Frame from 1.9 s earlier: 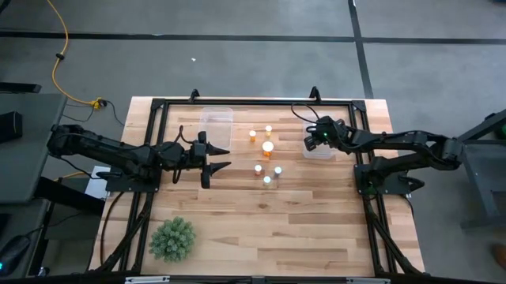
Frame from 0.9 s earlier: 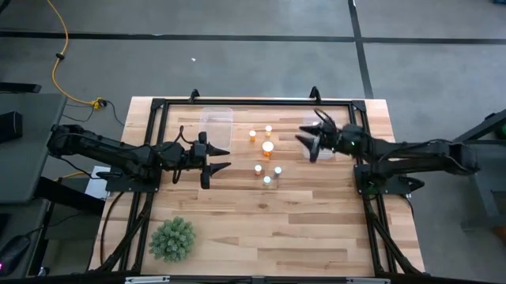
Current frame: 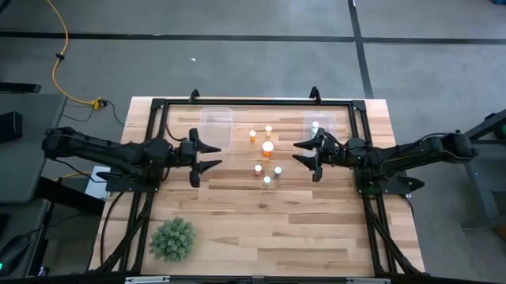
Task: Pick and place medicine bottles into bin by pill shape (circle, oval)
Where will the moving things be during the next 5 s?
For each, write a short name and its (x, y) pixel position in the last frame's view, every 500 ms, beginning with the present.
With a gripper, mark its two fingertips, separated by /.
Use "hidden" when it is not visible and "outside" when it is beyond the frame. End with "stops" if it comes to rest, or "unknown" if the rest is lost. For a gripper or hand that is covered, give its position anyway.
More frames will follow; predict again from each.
robot's left gripper: (221, 151)/(222, 161) (207, 146)/(208, 155) (208, 147)/(209, 157) (208, 147)/(209, 157) (208, 148)/(209, 158) (208, 148)/(209, 157) (227, 152)/(229, 161) (245, 135)/(249, 144) (252, 124)/(257, 134) stops

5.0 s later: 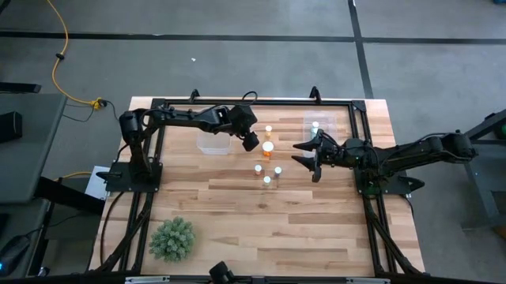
small orange medicine bottle with white cap: hidden hidden hidden (252, 136) (252, 136) (252, 136) (252, 136) (253, 136) (254, 135) (250, 130) (249, 156)
robot's left gripper: (250, 127)/(255, 136) (247, 129)/(252, 138) (249, 129)/(254, 137) (248, 131)/(255, 139) (248, 132)/(255, 139) (251, 133)/(258, 141) (252, 133)/(258, 139) (253, 134)/(257, 138) (254, 134)/(256, 137) (253, 124)/(256, 128) (254, 155)/(255, 160)

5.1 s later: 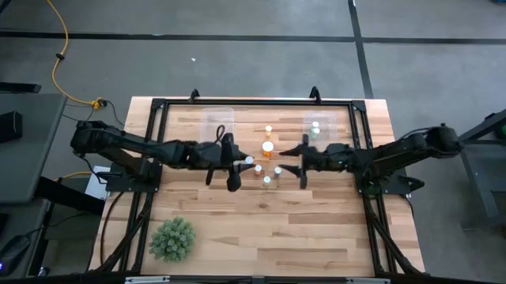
small orange medicine bottle with white cap: (248, 163) (246, 166) (245, 170) (243, 170) stops
robot's left gripper: (254, 158)/(255, 164) (249, 167)/(250, 172) (249, 170)/(250, 175) (248, 166)/(249, 171) stops
robot's right gripper: (278, 165)/(279, 154) (253, 177)/(253, 166) (242, 178)/(242, 168) stops

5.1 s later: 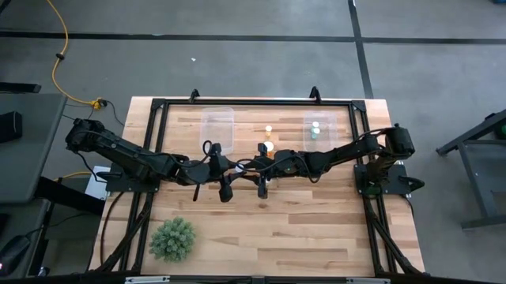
robot's left gripper: (244, 165)/(246, 170) (245, 163)/(247, 170) (245, 163)/(247, 171) (245, 164)/(247, 172) (245, 164)/(247, 172) (243, 165)/(245, 173) (232, 163)/(234, 171) (234, 163)/(237, 171) (234, 166)/(234, 175) (239, 169)/(238, 178) (239, 170)/(238, 178)

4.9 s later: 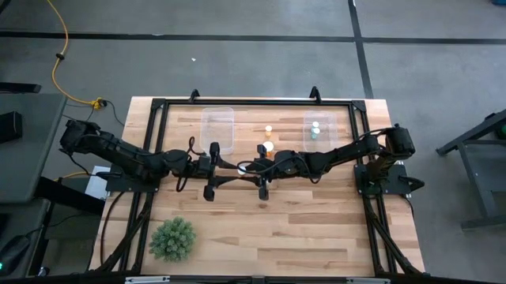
robot's left gripper: (239, 169)/(238, 177) (239, 170)/(239, 178) (239, 170)/(238, 178) (239, 170)/(238, 178) (239, 170)/(238, 178) (239, 165)/(239, 177) (249, 167)/(249, 181) (248, 167)/(249, 178) (248, 169)/(249, 175) (248, 168)/(249, 174) (243, 165)/(244, 170)
robot's right gripper: (239, 177)/(239, 172) (239, 177)/(239, 172) (239, 177)/(239, 172) (239, 177)/(239, 172) (239, 177)/(239, 171) (239, 177)/(239, 171) (239, 177)/(239, 171) (239, 177)/(239, 171) (239, 177)/(239, 171) (239, 176)/(239, 170) (247, 171)/(249, 159)

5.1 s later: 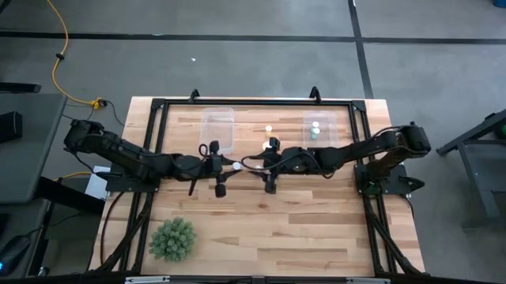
small orange medicine bottle with white cap: (236, 167) (240, 169) (244, 171) (245, 174) (245, 174) (246, 174) (246, 174) (246, 174) (252, 174) hidden hidden
robot's left gripper: (241, 164)/(242, 169) (248, 168)/(249, 174) (249, 169)/(250, 174) (250, 173)/(250, 178) (251, 172)/(251, 178) (251, 172)/(251, 177) (251, 172)/(252, 177) (251, 172)/(252, 177) (250, 168)/(251, 178) (242, 171)/(242, 182) (228, 163)/(228, 175)
robot's right gripper: (249, 172)/(250, 160) (248, 176)/(249, 164) (247, 173)/(249, 161) (247, 180)/(248, 165) (247, 180)/(248, 166) (247, 179)/(248, 168) (247, 180)/(247, 171) (247, 178)/(247, 173) (248, 178)/(249, 173) (267, 177)/(267, 171) (295, 152)/(298, 148)

